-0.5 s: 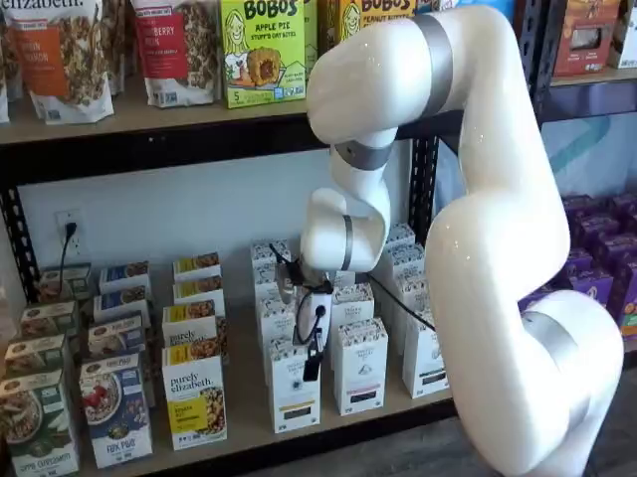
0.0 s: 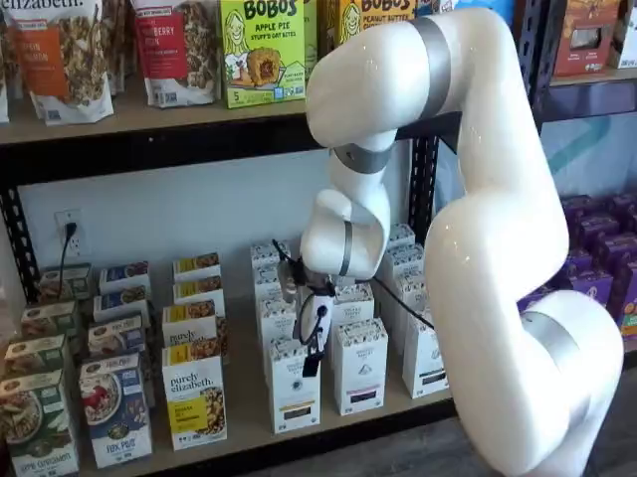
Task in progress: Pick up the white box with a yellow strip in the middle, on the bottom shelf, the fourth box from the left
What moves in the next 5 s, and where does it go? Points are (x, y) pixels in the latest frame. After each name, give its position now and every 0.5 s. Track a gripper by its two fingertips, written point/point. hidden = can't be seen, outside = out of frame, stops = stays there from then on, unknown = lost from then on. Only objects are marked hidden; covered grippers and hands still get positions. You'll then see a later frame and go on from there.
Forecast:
gripper: (310, 373)/(300, 339) (306, 372)/(297, 338) (303, 366)/(294, 333) (302, 362)/(294, 330) (302, 363)/(294, 332) (304, 368)/(295, 337) (304, 372)/(296, 342) (305, 374)/(296, 344) (304, 373)/(297, 350) stops

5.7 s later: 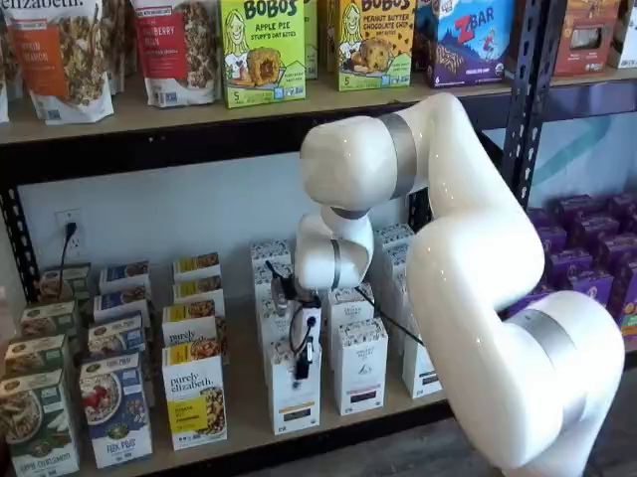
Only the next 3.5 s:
white box with yellow strip: (295, 387) (296, 391) (297, 399) (302, 403) (310, 398) (319, 389) (326, 374) (333, 351)
gripper: (301, 372)/(297, 356) (303, 376)/(299, 359) (305, 384)/(300, 367) (312, 390)/(306, 372) (321, 385)/(315, 366) (329, 374)/(323, 355) (337, 356)/(330, 337) (345, 332)/(337, 313)

